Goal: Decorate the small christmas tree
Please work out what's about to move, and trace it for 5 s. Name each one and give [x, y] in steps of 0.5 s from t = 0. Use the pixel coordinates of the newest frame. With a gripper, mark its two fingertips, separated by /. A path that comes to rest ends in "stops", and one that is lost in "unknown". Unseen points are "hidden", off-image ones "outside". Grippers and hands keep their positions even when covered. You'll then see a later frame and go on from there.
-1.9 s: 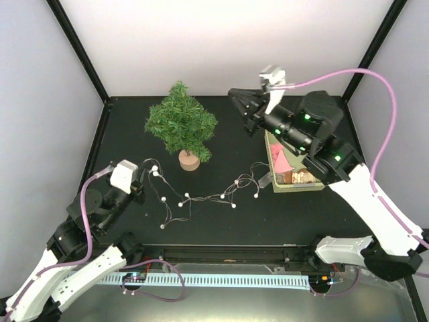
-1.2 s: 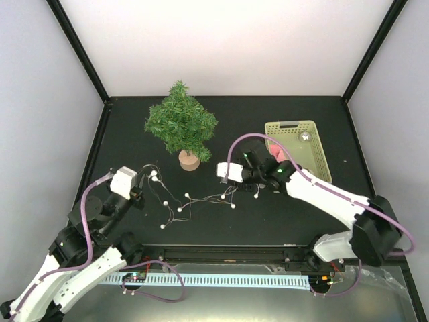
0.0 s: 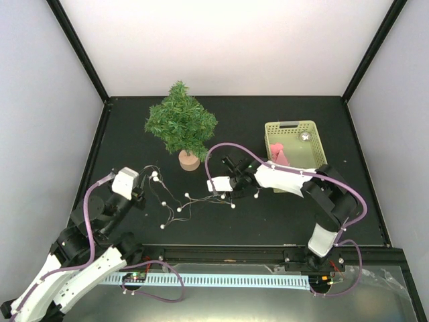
string of white ball lights: [199, 192] [199, 192] [199, 191] [199, 192] [199, 191] [202, 186] [206, 183] [208, 181] [211, 191] [214, 198] [214, 200]
robot's left gripper: [148, 168]/[148, 168] [147, 168]/[147, 168] [147, 168]/[147, 168] [147, 168]/[147, 168] [147, 168]/[147, 168] [149, 168]/[149, 168] [154, 165]/[168, 173] [162, 162]/[177, 173] [172, 187]/[186, 199] [176, 171]/[187, 183] [189, 138]/[199, 150]
robot's right gripper: [226, 194]/[224, 186] [228, 193]/[226, 187] [228, 190]/[227, 187] [228, 189]/[228, 189] [222, 178]/[222, 178] [216, 142]/[216, 142] [203, 129]/[203, 129] [197, 114]/[197, 114] [203, 108]/[203, 108] [202, 120]/[202, 120] [200, 137]/[200, 137]

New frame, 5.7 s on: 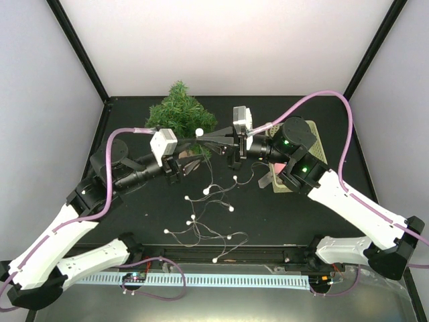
string of white ball lights: [215, 203] [214, 201] [214, 203] [213, 202] [211, 198] [209, 195] [218, 178] [219, 168] [219, 168] stops
robot's left gripper: [196, 141]/[204, 155] [187, 142]/[197, 159] [198, 144]/[205, 155] [201, 142]/[201, 142] [190, 124]/[190, 124] [183, 114]/[183, 114] [167, 77]/[167, 77] [165, 59]/[165, 59] [168, 73]/[170, 73] [167, 103]/[174, 106] [162, 114]/[170, 118]
robot's right gripper: [197, 139]/[197, 139] [198, 140]/[198, 140] [196, 143]/[196, 143] [210, 163]/[214, 142] [202, 179]/[206, 161] [208, 169]/[208, 169] [221, 105]/[221, 105] [225, 88]/[225, 88] [224, 97]/[224, 97] [226, 99]/[226, 99] [221, 113]/[221, 113]

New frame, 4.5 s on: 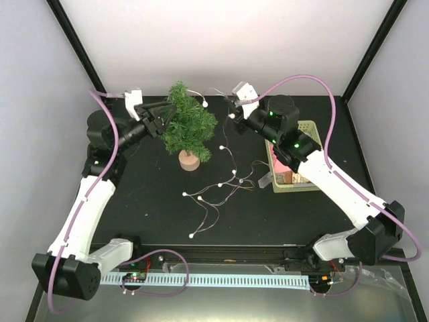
string of white ball lights: [219, 170] [219, 172] [217, 175] [216, 176] [216, 176] [216, 176] [216, 176] [215, 175] [215, 175] [213, 174] [210, 173]
robot's left gripper: [166, 104]/[174, 106] [162, 115]/[171, 119] [187, 141]/[194, 148] [203, 145]/[210, 156] [207, 148]/[214, 159] [210, 151]/[216, 160] [204, 151]/[212, 161] [196, 148]/[207, 159] [206, 157]/[206, 157] [196, 154]/[196, 154] [184, 146]/[184, 146]
robot's right gripper: [226, 99]/[226, 99] [221, 114]/[221, 114] [210, 132]/[210, 132] [207, 130]/[207, 130] [207, 128]/[207, 128] [205, 127]/[205, 127] [204, 127]/[204, 127] [203, 125]/[203, 125] [203, 126]/[203, 125] [214, 155]/[221, 139] [210, 178]/[214, 162]

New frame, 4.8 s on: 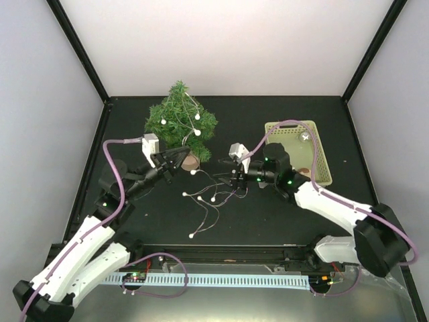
string of white ball lights: [210, 173] [208, 172] [207, 170] [210, 168] [214, 164] [212, 161] [213, 162] [213, 163] [213, 161] [209, 151] [205, 141]
robot's left gripper: [188, 148]/[188, 148] [182, 144]/[182, 144] [167, 139]/[167, 139] [166, 139]/[166, 139] [160, 147]/[163, 147] [163, 147]/[175, 153] [189, 136]/[199, 152] [199, 136]/[206, 155] [202, 149]/[202, 150] [160, 110]/[160, 110] [144, 89]/[144, 89]
robot's right gripper: [214, 177]/[219, 161] [201, 186]/[203, 171] [214, 174]/[214, 174] [237, 169]/[237, 169] [239, 138]/[239, 138] [222, 129]/[222, 129] [223, 133]/[223, 133] [227, 136]/[227, 136] [226, 133]/[226, 133] [213, 86]/[213, 86] [198, 66]/[198, 66]

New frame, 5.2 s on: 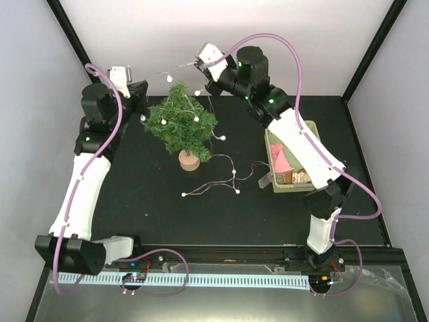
string of white ball lights: [204, 138] [205, 140] [207, 144] [208, 147] [207, 150] [207, 151] [206, 152] [206, 152] [205, 153] stops
robot's left gripper: [145, 83]/[145, 83] [158, 83]/[160, 83] [151, 80]/[159, 80] [153, 104]/[162, 106] [159, 124]/[169, 127] [158, 135]/[169, 140] [158, 141]/[169, 146] [157, 141]/[167, 146] [171, 152]/[180, 160] [190, 171]/[197, 180] [197, 173]/[202, 182]
robot's right gripper: [197, 64]/[197, 64] [206, 73]/[206, 73] [209, 99]/[209, 99] [215, 111]/[215, 111] [208, 129]/[209, 127] [216, 156]/[224, 144] [216, 182]/[223, 173] [214, 176]/[216, 175] [209, 178]/[209, 178] [204, 176]/[204, 176] [202, 173]/[202, 173]

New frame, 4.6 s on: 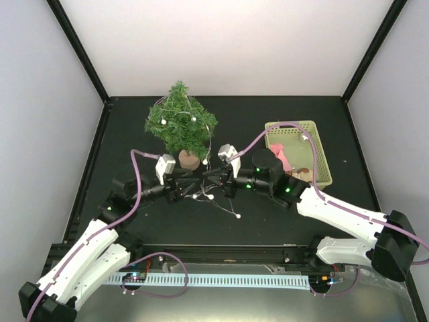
string of white ball lights: [204, 156] [204, 157] [204, 157] [204, 156] [204, 155] [204, 146] [200, 139] [199, 138] [202, 139] stops
robot's left gripper: [192, 172]/[198, 181] [199, 174]/[203, 183] [199, 176]/[199, 176] [193, 167]/[193, 167] [185, 163]/[185, 163] [160, 155]/[160, 155] [147, 154]/[150, 152] [138, 148]/[154, 147] [145, 139]/[162, 148] [186, 147]/[195, 161] [191, 149]/[200, 164]
robot's right gripper: [204, 176]/[204, 176] [201, 173]/[201, 173] [207, 183]/[212, 172] [218, 203]/[225, 194] [229, 201]/[229, 201] [234, 163]/[234, 163] [224, 125]/[224, 125] [210, 120]/[210, 120] [206, 117]/[206, 117] [204, 113]/[204, 113] [198, 123]/[198, 123]

